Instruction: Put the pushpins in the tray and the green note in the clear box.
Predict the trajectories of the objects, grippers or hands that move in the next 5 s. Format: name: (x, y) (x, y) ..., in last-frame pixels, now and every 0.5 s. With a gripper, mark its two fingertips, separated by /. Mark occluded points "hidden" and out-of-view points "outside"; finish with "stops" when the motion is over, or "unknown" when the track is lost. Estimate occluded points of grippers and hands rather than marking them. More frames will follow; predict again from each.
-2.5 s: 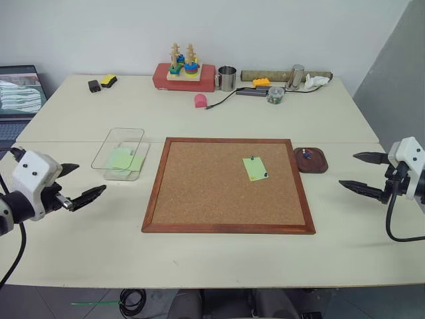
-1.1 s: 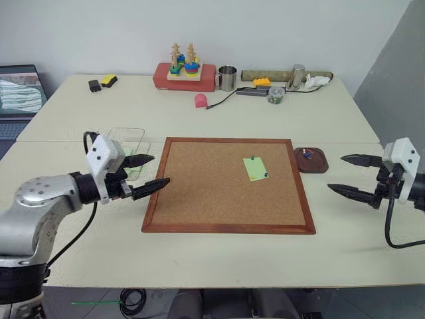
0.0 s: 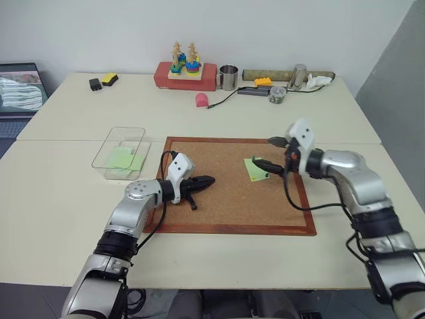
green pushpin: (253, 158) (255, 158) (255, 158) (255, 158) (255, 152) (268, 145) (309, 154) (319, 164) (321, 167) hidden (321, 167)
right gripper: (266, 140)/(252, 160) (257, 146)/(243, 163) (253, 152)/(247, 160) (252, 155)/(250, 157) (252, 149)/(251, 151) (265, 142)/(264, 144) (306, 151)/(305, 153) (316, 160)/(311, 164) (310, 155)/(300, 168) (287, 158)/(278, 173) (271, 165)/(264, 177)

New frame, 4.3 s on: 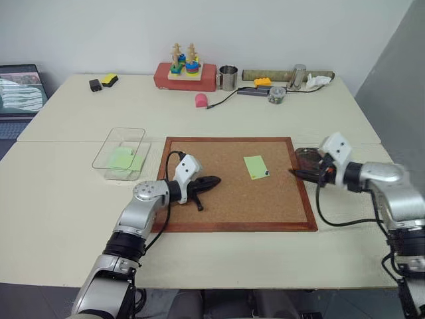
dark blue pushpin: (267, 173) (267, 173) (267, 173) (267, 170) (286, 158) (305, 154) (310, 155) (309, 154) hidden (309, 154) (309, 154)
right gripper: (297, 154)/(288, 170) (273, 163)/(264, 178) (268, 167)/(264, 175) (265, 167)/(265, 169) (284, 155)/(283, 157) (303, 151)/(301, 154) (308, 146)/(303, 152) (308, 136)/(300, 146) (273, 156)/(268, 167) (252, 170)/(248, 177) (250, 173)/(249, 175)

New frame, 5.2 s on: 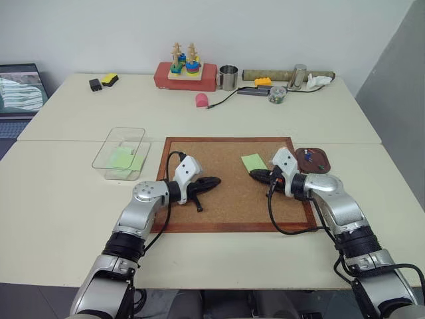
green sticky note: (255, 165) (250, 152) (260, 139) (248, 134) (239, 137) (236, 140) (233, 142) (230, 145) (228, 147) (194, 141) (113, 126)
yellow pushpin: (253, 175) (248, 163) (257, 153) (248, 153) (240, 157) (236, 156) (264, 158) (292, 160) (307, 161) (308, 161) (310, 162)
left gripper: (221, 179)/(221, 181) (219, 176)/(222, 179) (208, 151)/(217, 155) (238, 139)/(242, 140) (243, 136)/(246, 136) (240, 139)/(242, 139) (237, 142)/(239, 142) (234, 144)/(236, 145) (233, 145)/(234, 146) (199, 139)/(201, 140) (117, 126)/(119, 126)
right gripper: (250, 173)/(249, 175) (245, 161)/(244, 164) (254, 151)/(253, 155) (245, 151)/(243, 155) (237, 155)/(236, 159) (233, 153)/(232, 157) (262, 154)/(261, 159) (291, 156)/(290, 161) (310, 153)/(306, 162) (298, 141)/(290, 155) (241, 128)/(236, 147)

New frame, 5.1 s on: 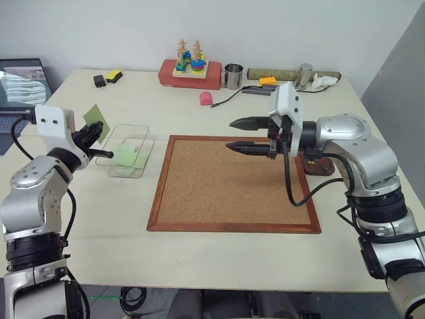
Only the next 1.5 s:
green sticky note: (96, 124) (102, 133) (103, 136) (122, 156)
left gripper: (100, 123)/(103, 124) (111, 136)/(117, 135) (98, 134)/(131, 139) (105, 137)/(139, 144)

